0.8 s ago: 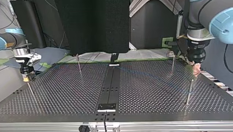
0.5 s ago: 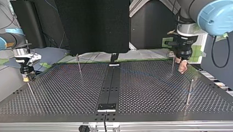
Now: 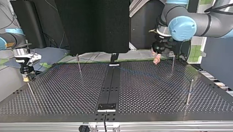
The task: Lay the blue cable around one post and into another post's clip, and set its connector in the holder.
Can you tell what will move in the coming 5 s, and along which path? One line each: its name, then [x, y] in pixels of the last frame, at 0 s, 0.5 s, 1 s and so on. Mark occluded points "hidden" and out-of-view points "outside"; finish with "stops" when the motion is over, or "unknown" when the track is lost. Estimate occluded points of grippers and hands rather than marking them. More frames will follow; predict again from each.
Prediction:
robot's left gripper: [155, 54] [145, 42] [140, 28] [141, 23] [140, 28] [140, 33] [138, 38] [139, 42] [142, 45] [143, 47] [145, 46]

